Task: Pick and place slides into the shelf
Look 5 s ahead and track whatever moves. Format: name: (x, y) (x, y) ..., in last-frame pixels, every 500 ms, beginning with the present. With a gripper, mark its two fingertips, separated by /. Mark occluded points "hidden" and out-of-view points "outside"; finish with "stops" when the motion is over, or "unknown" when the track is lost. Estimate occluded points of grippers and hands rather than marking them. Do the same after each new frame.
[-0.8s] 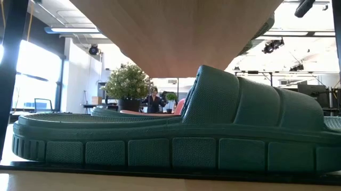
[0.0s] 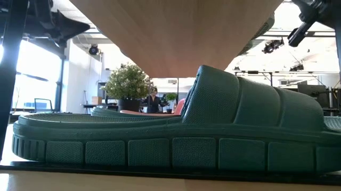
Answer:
robot's left gripper: (92, 21)/(92, 21) (96, 44)/(96, 44) (96, 50)/(96, 50) stops
robot's right gripper: outside (277, 13)/(277, 13) (268, 44)/(268, 44) stops

